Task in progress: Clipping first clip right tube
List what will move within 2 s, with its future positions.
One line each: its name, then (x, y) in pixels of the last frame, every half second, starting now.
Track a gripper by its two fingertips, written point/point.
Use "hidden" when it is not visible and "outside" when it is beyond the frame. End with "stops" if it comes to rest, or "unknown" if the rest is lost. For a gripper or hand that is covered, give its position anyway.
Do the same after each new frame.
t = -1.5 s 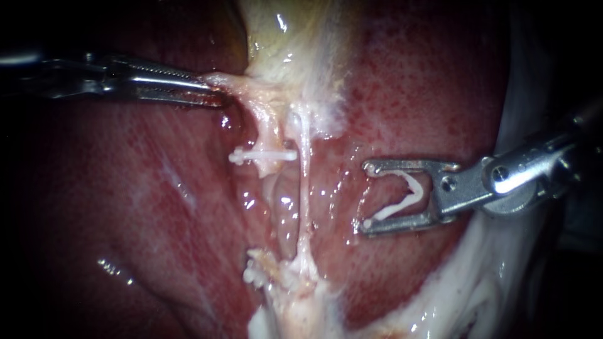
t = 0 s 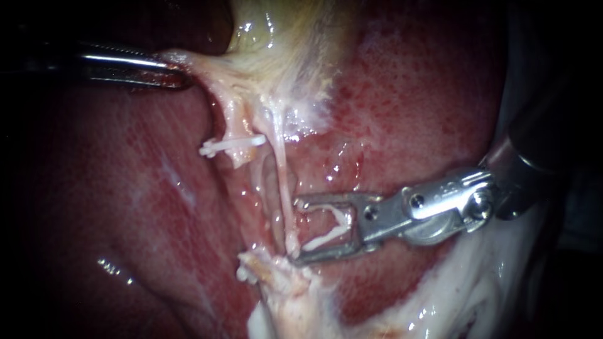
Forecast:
white surgical clip: (326, 225) (300, 231) (290, 242) (288, 243) (283, 239)
right gripper: (297, 202)/(292, 258) (269, 210)/(266, 261) (254, 225)/(258, 272) (251, 233)/(253, 266) (245, 240)/(246, 252)

